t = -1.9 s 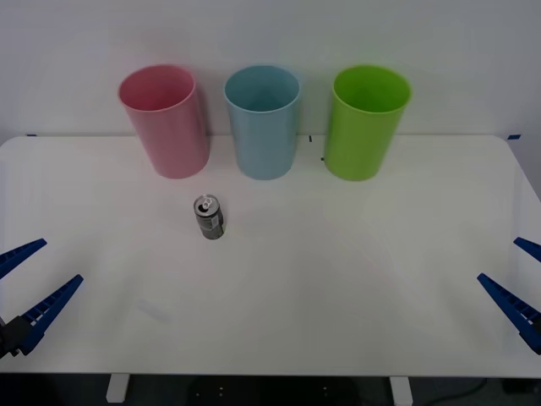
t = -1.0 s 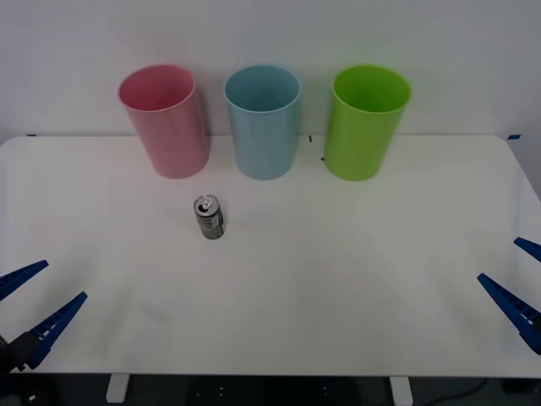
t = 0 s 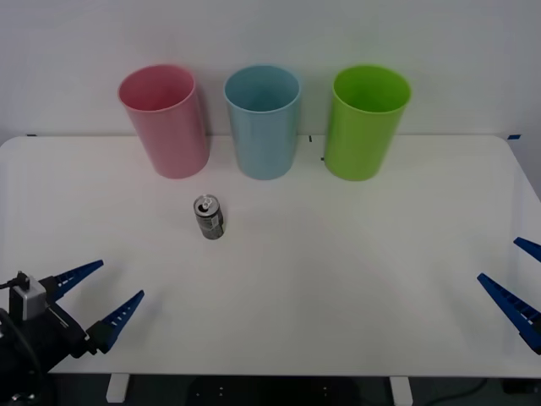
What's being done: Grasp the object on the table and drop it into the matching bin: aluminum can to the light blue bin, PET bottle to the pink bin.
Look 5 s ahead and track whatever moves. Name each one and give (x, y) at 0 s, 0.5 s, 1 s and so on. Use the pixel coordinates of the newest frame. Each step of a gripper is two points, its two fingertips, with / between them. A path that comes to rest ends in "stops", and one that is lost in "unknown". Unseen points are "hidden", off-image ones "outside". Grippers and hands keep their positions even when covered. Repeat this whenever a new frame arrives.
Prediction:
robot's left gripper: (140, 293)/(102, 265) (165, 280)/(127, 255) (192, 267)/(156, 245) (209, 251)/(171, 232) (218, 240)/(180, 223) (225, 230)/(189, 214) (236, 222)/(200, 207) (240, 221)/(203, 206) (228, 216)/(214, 211) (222, 214)/(219, 213) (218, 211)/(214, 209)

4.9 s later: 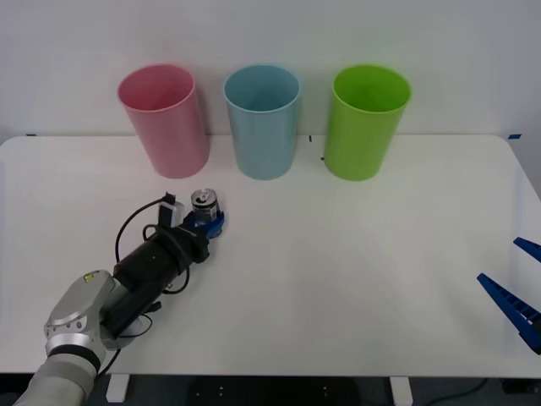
aluminum can: (207, 213) (201, 199) (199, 179) (198, 150) (197, 111) (204, 61) (229, 43) (250, 34) (261, 32) (262, 38) hidden
robot's left gripper: (219, 211)/(215, 210) (213, 199)/(210, 198) (213, 177)/(209, 176) (214, 149)/(210, 148) (211, 103)/(207, 102) (220, 56)/(216, 55) (243, 41)/(239, 41) (265, 32)/(260, 32) (272, 31)/(268, 31) (284, 33)/(256, 30) (297, 35)/(250, 31)

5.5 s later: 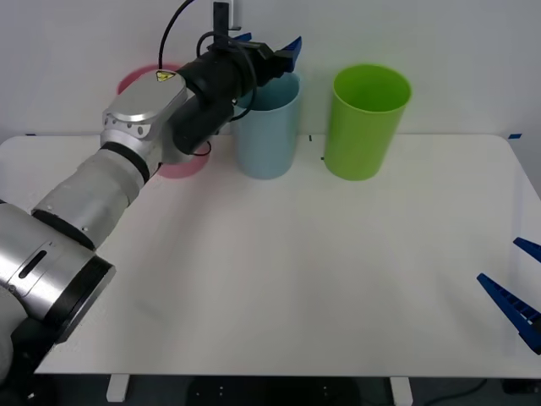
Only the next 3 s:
robot's left gripper: (298, 40)/(253, 36) (274, 49)/(231, 46) (232, 74)/(193, 67) (181, 109)/(144, 96) (131, 157)/(95, 135) (92, 197)/(56, 169) (59, 229)/(20, 198)

